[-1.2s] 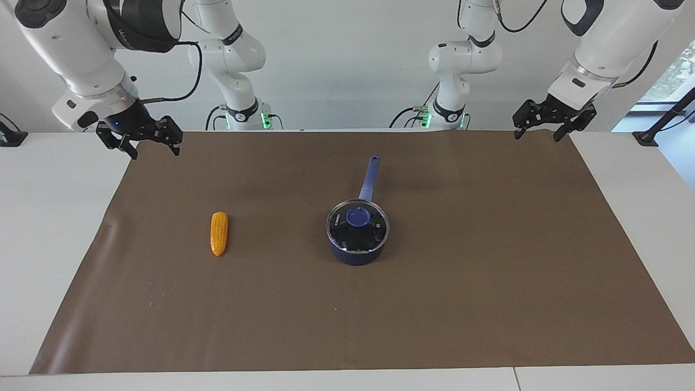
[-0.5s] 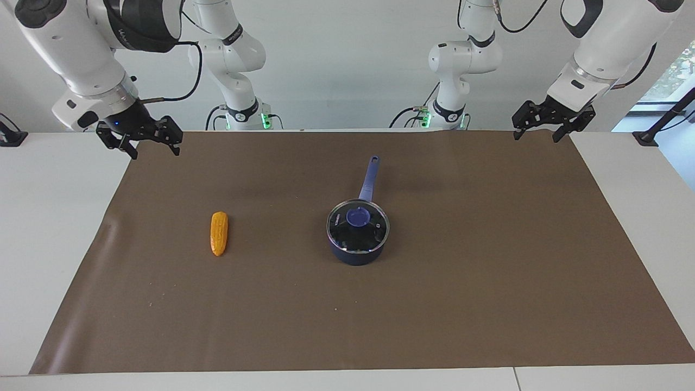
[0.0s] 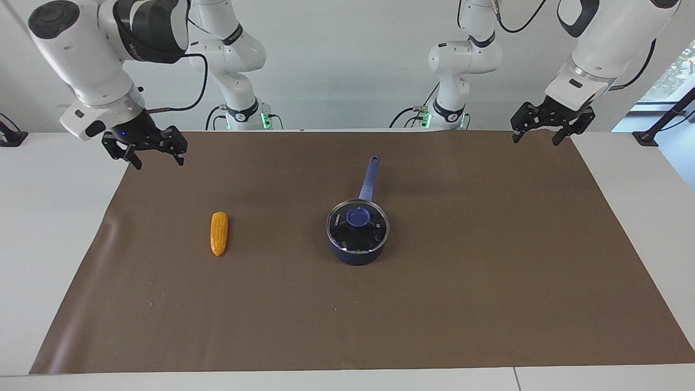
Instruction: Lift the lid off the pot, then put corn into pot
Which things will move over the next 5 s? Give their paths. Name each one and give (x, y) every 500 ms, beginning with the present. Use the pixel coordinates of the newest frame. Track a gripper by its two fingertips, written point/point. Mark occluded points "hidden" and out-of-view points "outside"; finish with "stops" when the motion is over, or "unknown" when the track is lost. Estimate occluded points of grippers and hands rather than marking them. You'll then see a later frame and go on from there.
yellow corn cob: (219, 234) (219, 234) (219, 234) (221, 233) (224, 228) (230, 222) (233, 220) (238, 218) (246, 217) (283, 217) (356, 226)
glass lid with blue knob: (357, 226) (357, 226) (357, 226) (357, 226) (357, 226) (357, 226) (357, 226) (359, 226) (362, 225) (411, 204) (501, 213)
robot's left gripper: (513, 141)/(550, 143) (445, 167)/(481, 166) (361, 214)/(394, 208) (350, 219)/(383, 215) (348, 225)/(380, 220) (344, 224)/(376, 220) (342, 222)/(373, 219) (346, 223)/(369, 220) (352, 219)/(375, 216) (395, 196)/(420, 193) (501, 207)/(525, 205)
robot's right gripper: (152, 179)/(190, 175) (195, 221)/(227, 217) (203, 227)/(232, 224) (213, 229)/(226, 228) (220, 218)/(234, 216) (227, 212)/(241, 210) (228, 212)/(242, 210) (230, 211)/(244, 209) (238, 208)/(253, 206) (278, 207)/(292, 206) (351, 220)/(365, 220)

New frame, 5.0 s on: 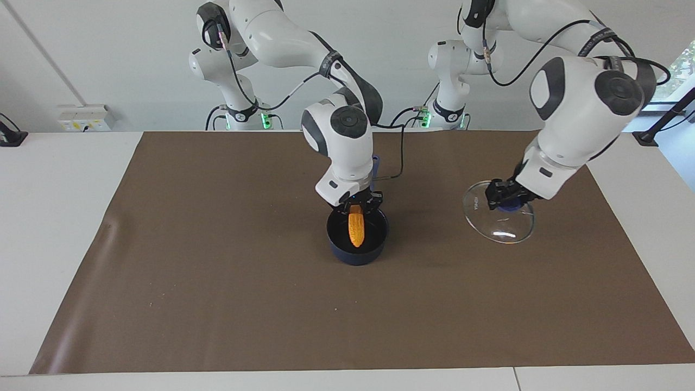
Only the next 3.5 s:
glass lid with blue knob: (500, 212) (512, 222) (524, 232) (519, 238) stops
robot's left gripper: (493, 206)/(517, 204) (534, 220)/(557, 220) (518, 227)/(539, 228) (513, 235)/(534, 237) (511, 234)/(541, 237) (527, 206)/(560, 205) (524, 156)/(559, 155) (513, 152)/(548, 151)
robot's right gripper: (349, 218)/(363, 218) (350, 225)/(363, 225) (321, 223)/(354, 224) (203, 180)/(243, 182) (166, 155)/(206, 155) (152, 153)/(191, 155) (152, 153)/(191, 155) (134, 152)/(173, 153)

